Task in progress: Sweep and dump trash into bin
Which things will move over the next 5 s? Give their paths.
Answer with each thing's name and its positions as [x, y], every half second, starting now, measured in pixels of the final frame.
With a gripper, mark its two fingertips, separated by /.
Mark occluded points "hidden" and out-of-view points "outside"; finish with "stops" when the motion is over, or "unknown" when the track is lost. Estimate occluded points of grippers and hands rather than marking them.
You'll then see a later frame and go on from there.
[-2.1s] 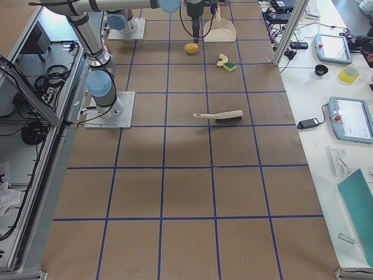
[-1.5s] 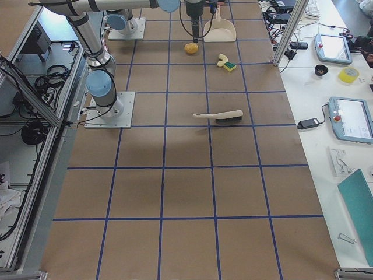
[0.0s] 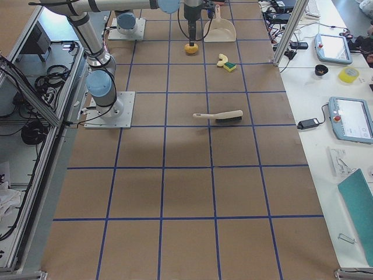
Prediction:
beige dustpan: [220, 29] [220, 29] [220, 29] [220, 29] [220, 29] [220, 29] [220, 29] [220, 29] [220, 29] [224, 27] [227, 25]
robot's left gripper: outside outside outside outside [218, 3]/[228, 2] [218, 7]/[228, 7] [212, 9]/[222, 10] [212, 9]/[222, 11] [216, 11]/[221, 12] [217, 10]/[222, 11] [221, 4]/[225, 4]
robot's right gripper: [191, 35]/[191, 46] [190, 36]/[191, 47] [195, 43]/[196, 55] [202, 60]/[205, 73] [204, 85]/[209, 97] [204, 103]/[210, 115] [202, 109]/[207, 121] [201, 111]/[206, 123] [201, 113]/[205, 124] stops

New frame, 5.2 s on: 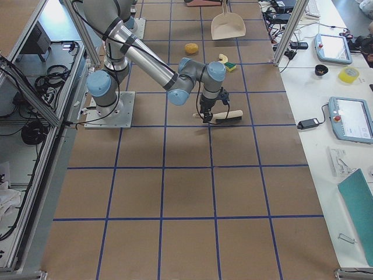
cream hand brush with black bristles: [222, 117] [222, 116] [223, 112] [225, 100] [228, 87] [227, 77] [224, 67] [221, 60] [218, 54] [214, 49] [212, 49]
beige dustpan: [228, 24] [226, 32] [224, 38] [224, 41] [224, 44] [224, 47] [225, 49] [225, 51] [225, 52] [224, 53] [224, 46]
pale yellow curved scrap: [222, 60] [222, 60] [222, 60] hidden hidden hidden [219, 55] [218, 54] [216, 54] [214, 53] [215, 45]
yellow and green sponge: [230, 66] [230, 66] [230, 66] [230, 66] [230, 66] [227, 63] [225, 59] [223, 57] [222, 55] [222, 54] [222, 48]
robot's left gripper: [222, 5]/[226, 4] [221, 14]/[226, 14] [219, 16]/[223, 17] [217, 20]/[222, 20] [218, 21]/[222, 21] [219, 23]/[223, 23] [219, 25]/[224, 25] [220, 25]/[224, 25] [222, 29]/[226, 30] [222, 36]/[226, 36] [222, 34]/[227, 34]
robot's right gripper: [202, 114]/[205, 123] [202, 115]/[204, 123] [203, 117]/[204, 121] [208, 105]/[209, 108] [209, 86]/[210, 89] [208, 73]/[208, 76] [208, 64]/[208, 66] [202, 55]/[202, 58] [199, 49]/[199, 52] [197, 43]/[197, 46] [195, 43]/[195, 45]

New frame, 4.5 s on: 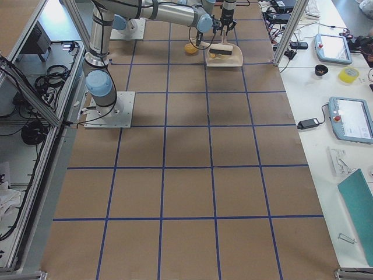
cream hand brush with black bristles: [214, 49] [212, 49] [210, 49] [203, 51] [193, 53] [186, 53] [183, 52] [184, 50] [185, 47] [186, 45] [186, 43]
beige dustpan: [224, 54] [224, 47] [224, 40] [220, 34] [210, 29] [203, 28] [198, 32] [197, 35] [197, 38] stops
orange bread roll: [191, 48] [191, 48] [191, 48] [191, 48] [191, 48] [191, 48] [191, 48] [193, 46] [195, 44] [196, 41] [197, 39]
pale yellow curved scrap: [214, 53] [215, 45] [215, 37] [211, 30] [201, 24] [195, 23] [191, 26] [190, 30] [190, 33] stops
yellow and green sponge: [221, 54] [222, 48] [222, 42] [217, 36] [208, 30] [201, 29] [197, 33] [197, 35] stops
robot's left gripper: [222, 36]/[226, 36] [222, 34]/[227, 34] [222, 27]/[227, 28] [218, 10]/[223, 11] [209, 5]/[214, 6] [200, 6]/[204, 7] [197, 11]/[201, 12] [195, 15]/[199, 15] [195, 19]/[199, 19] [195, 22]/[199, 22] [197, 23]/[201, 24]
robot's right gripper: [198, 44]/[197, 47] [195, 43]/[195, 45] [193, 44]/[193, 47] [187, 45]/[186, 48] [174, 49]/[173, 52] [167, 46]/[166, 48] [164, 46]/[164, 48] [164, 45]/[163, 48] [167, 44]/[166, 46] [171, 39]/[170, 42] [169, 36]/[168, 39]

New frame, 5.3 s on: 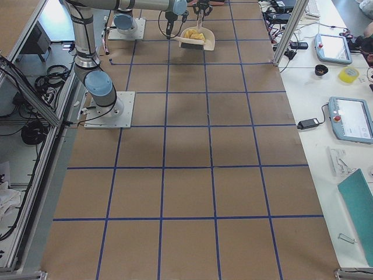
cream hand brush with black bristles: [186, 42] [197, 46] [215, 65] [224, 85] [229, 103] [229, 108] [229, 114] [229, 116] stops
beige dustpan: [198, 37] [202, 33] [209, 18] hidden hidden hidden hidden hidden hidden hidden hidden
robot's left gripper: [198, 21]/[202, 22] [200, 18]/[205, 19] [205, 4]/[210, 5] outside outside outside outside outside outside outside outside
robot's right gripper: [169, 38]/[168, 40] [178, 42]/[177, 44] [196, 62]/[196, 64] [204, 83]/[205, 86] [209, 102]/[209, 105] [210, 111]/[210, 115] [209, 112]/[209, 116] [208, 113]/[208, 117] [209, 114]/[209, 117] [211, 115]/[211, 119] [211, 115]/[212, 119]

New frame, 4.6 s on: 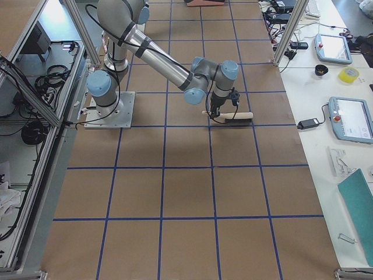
beige dustpan: hidden hidden hidden hidden hidden hidden [225, 9] [224, 21] [224, 28] [223, 29] [222, 30]
robot's left gripper: outside outside outside outside outside outside outside outside/[226, 0] [221, 6]/[225, 7] [220, 10]/[224, 11] [220, 12]/[224, 13]
robot's right gripper: [211, 115]/[211, 119] [211, 114]/[212, 120] [213, 110]/[214, 121] [215, 105]/[216, 117] [213, 88]/[214, 101] [212, 62]/[215, 75] [210, 49]/[212, 62] [209, 45]/[211, 57] stops

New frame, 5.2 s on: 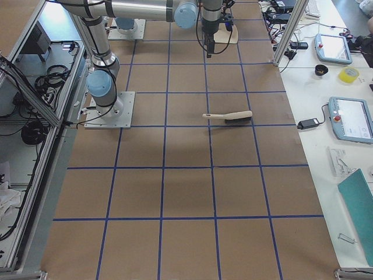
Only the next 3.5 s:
robot's left gripper: [220, 12]/[224, 12] [219, 11]/[224, 12] [218, 7]/[226, 8] outside outside outside outside outside

